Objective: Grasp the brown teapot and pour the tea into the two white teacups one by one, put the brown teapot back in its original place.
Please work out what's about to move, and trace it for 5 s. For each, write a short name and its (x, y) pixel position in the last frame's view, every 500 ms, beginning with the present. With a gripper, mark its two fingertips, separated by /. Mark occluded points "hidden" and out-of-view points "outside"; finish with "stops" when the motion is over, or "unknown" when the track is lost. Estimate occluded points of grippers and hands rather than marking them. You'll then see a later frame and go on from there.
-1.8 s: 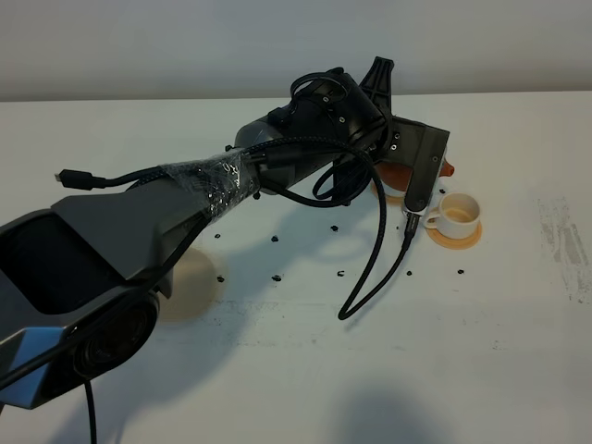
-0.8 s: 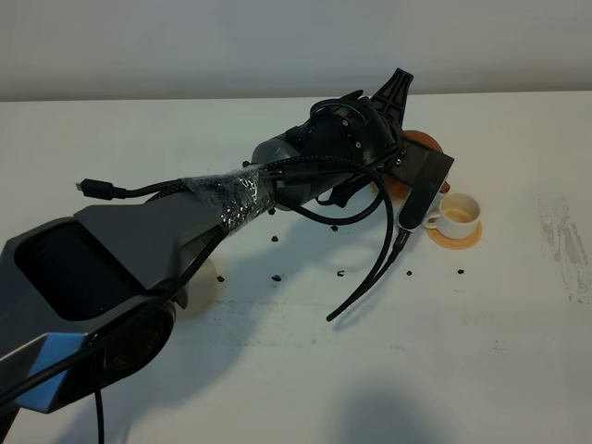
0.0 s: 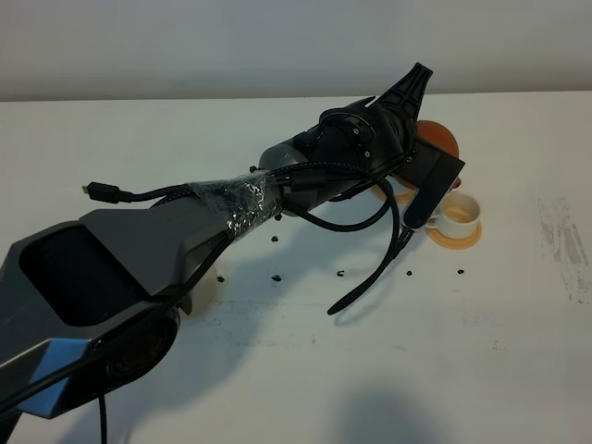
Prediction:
black robot gripper: (387, 145)/(390, 133) (390, 141)/(394, 129) (393, 137)/(397, 125) (397, 132)/(400, 121) (396, 130)/(400, 119) (396, 127)/(400, 116) (397, 126)/(401, 114) (399, 124)/(402, 113) (400, 122)/(404, 111) stops

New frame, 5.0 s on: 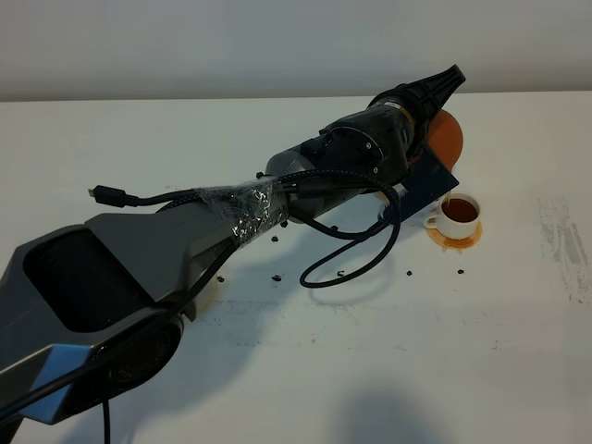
brown teapot: (427, 144) (427, 147) (426, 148) (426, 148) (418, 160) (397, 192) (373, 228) (365, 239) (358, 251) (350, 262) (256, 240)
black robot gripper: (402, 119)/(406, 108) (402, 121)/(406, 110) (399, 126)/(403, 115) (392, 135)/(395, 123) (368, 169)/(373, 154) (331, 226)/(337, 207) (307, 265)/(313, 244) (310, 278)/(308, 258) (314, 291)/(304, 273) (317, 305)/(300, 287) (236, 291)/(210, 275)

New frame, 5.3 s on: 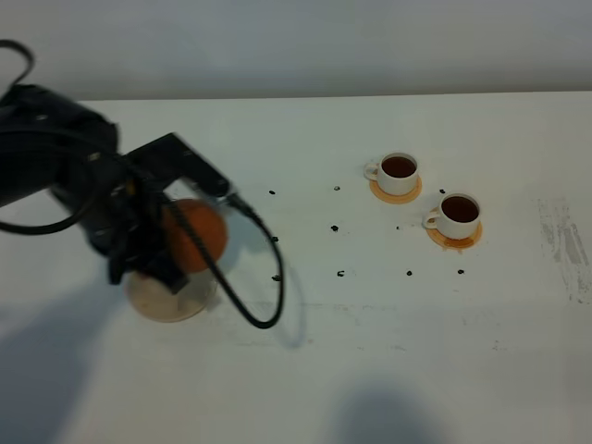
brown teapot: (189, 237) (152, 265) (148, 272) (152, 271) stops
black robot gripper: (176, 290)/(144, 275) (146, 312)/(110, 298) (148, 317)/(108, 304) (152, 316)/(111, 303) (145, 316)/(113, 305) (135, 316)/(113, 308) (94, 312)/(76, 310) (35, 320)/(15, 324) outside outside outside

